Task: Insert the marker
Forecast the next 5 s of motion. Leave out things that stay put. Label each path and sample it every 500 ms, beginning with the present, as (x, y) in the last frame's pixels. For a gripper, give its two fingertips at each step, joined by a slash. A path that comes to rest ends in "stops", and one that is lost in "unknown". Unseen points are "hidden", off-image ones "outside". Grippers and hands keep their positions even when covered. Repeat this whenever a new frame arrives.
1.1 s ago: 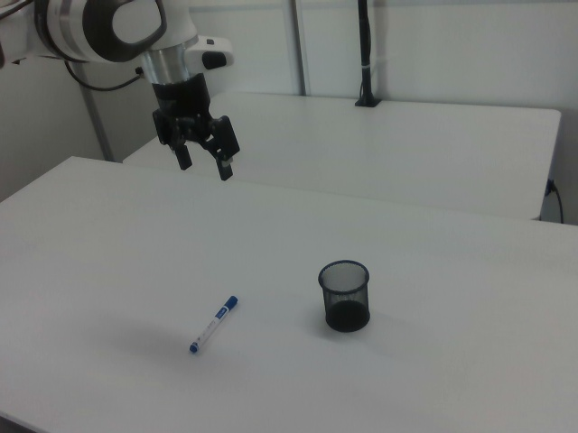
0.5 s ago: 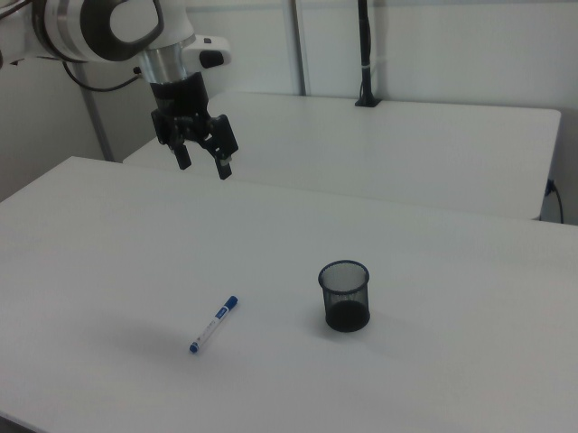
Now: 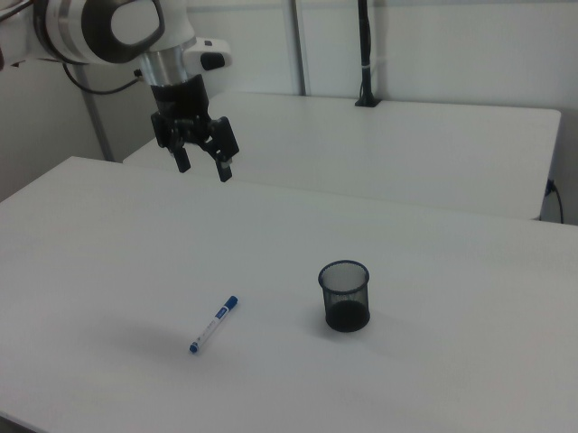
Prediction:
blue and white marker: (214, 324) (214, 324) (214, 324) (214, 324) (214, 324) (213, 324) (213, 324) (222, 313) (244, 288) (266, 263) (290, 247)
gripper: (226, 179)/(188, 171) (246, 228)/(205, 227) (247, 281)/(209, 278) (245, 309)/(219, 303) (238, 289)/(237, 289) (244, 278)/(241, 277) (251, 304)/(225, 292) (244, 314)/(229, 307) (237, 309)/(232, 306) (259, 250)/(253, 248) (319, 216)/(312, 215)

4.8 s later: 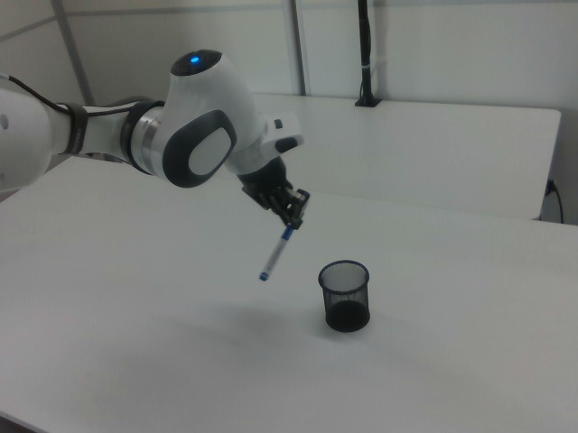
blue and white marker: (279, 248) (306, 245) (334, 241) (347, 246) (351, 254) (350, 264) (347, 274) (344, 284) stops
gripper: (299, 225)/(292, 223) (335, 207)/(328, 205) (352, 212)/(344, 210) (359, 224)/(352, 223) (362, 229)/(354, 228) (364, 229)/(355, 228) (378, 230)/(337, 225) (376, 215)/(331, 208) (371, 221)/(320, 208) (330, 215)/(272, 194) (275, 190)/(227, 152)

